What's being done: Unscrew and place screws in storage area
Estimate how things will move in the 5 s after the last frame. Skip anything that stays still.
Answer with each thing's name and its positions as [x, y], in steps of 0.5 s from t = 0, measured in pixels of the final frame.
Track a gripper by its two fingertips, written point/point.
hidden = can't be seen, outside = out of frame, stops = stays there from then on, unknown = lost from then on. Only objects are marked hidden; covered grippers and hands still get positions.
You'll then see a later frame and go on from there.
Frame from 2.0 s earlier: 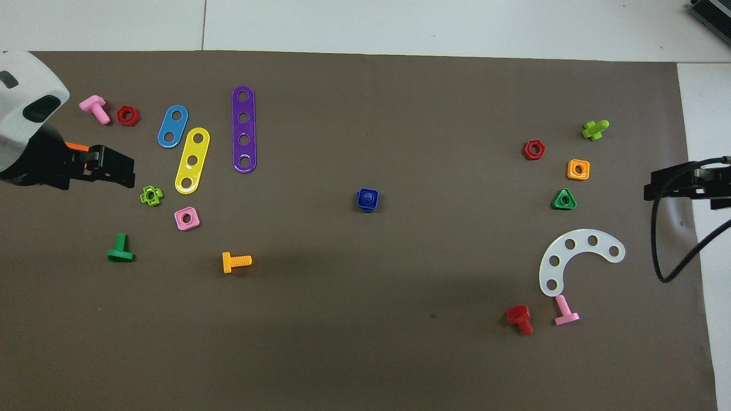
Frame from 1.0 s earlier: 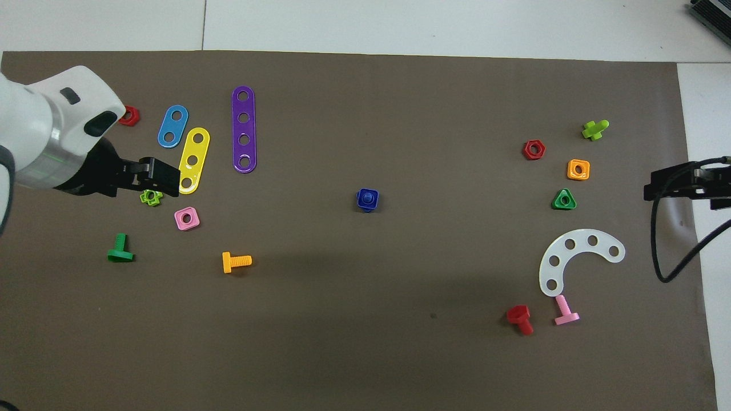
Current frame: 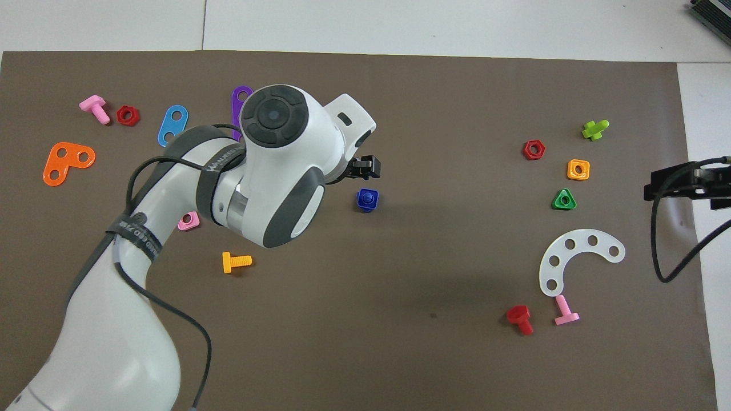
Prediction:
blue square nut: [367, 200] [367, 200] [367, 200] [367, 200] hidden hidden hidden hidden hidden hidden [284, 164]
robot's left gripper: [363, 170]/[319, 169] [376, 173]/[336, 170] [381, 187]/[345, 182] [383, 193]/[349, 187] [381, 194]/[349, 189] [378, 195]/[351, 191] [375, 195]/[355, 192] [374, 196]/[355, 192] [374, 193]/[354, 190] [361, 176]/[340, 174] [288, 153]/[267, 152]

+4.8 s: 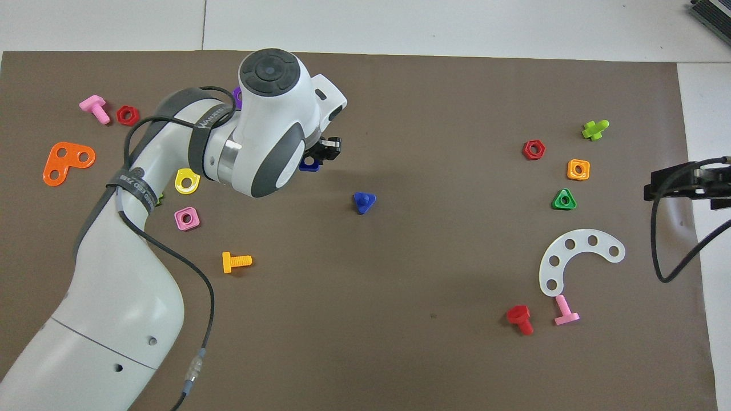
blue square nut: [310, 161] [243, 171] [237, 193] [237, 199] stops
robot's left gripper: [319, 156]/[298, 156] [251, 168]/[232, 165] [243, 191]/[224, 187] [247, 191]/[210, 182] [182, 174]/[135, 169] [131, 175]/[75, 171] [128, 171]/[69, 169] [130, 178]/[72, 175] [131, 188]/[73, 185] stops
robot's right gripper: [714, 201]/[651, 192] [714, 201]/[651, 192] [714, 201]/[651, 192] [714, 201]/[651, 192] [714, 201]/[651, 192] [696, 195]/[634, 189] [537, 173]/[483, 168] [395, 185]/[352, 180] [376, 190]/[345, 188] [376, 197]/[353, 196] [372, 197]/[358, 196]

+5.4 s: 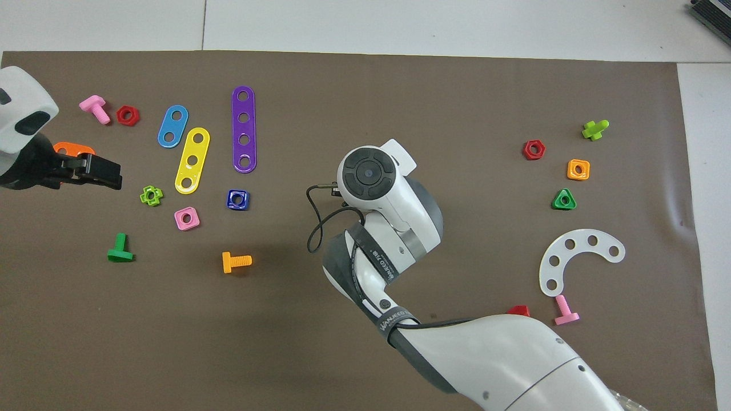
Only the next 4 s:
blue triangular-head screw: hidden [444, 157] [523, 175] [533, 195] stops
robot's right gripper: [370, 191]/[362, 191] [452, 149]/[443, 148] [535, 168]/[527, 167] [540, 190]/[533, 190] [566, 175]/[534, 172] [680, 190]/[624, 179] outside/[676, 197] outside/[671, 196] [727, 204]/[662, 195]

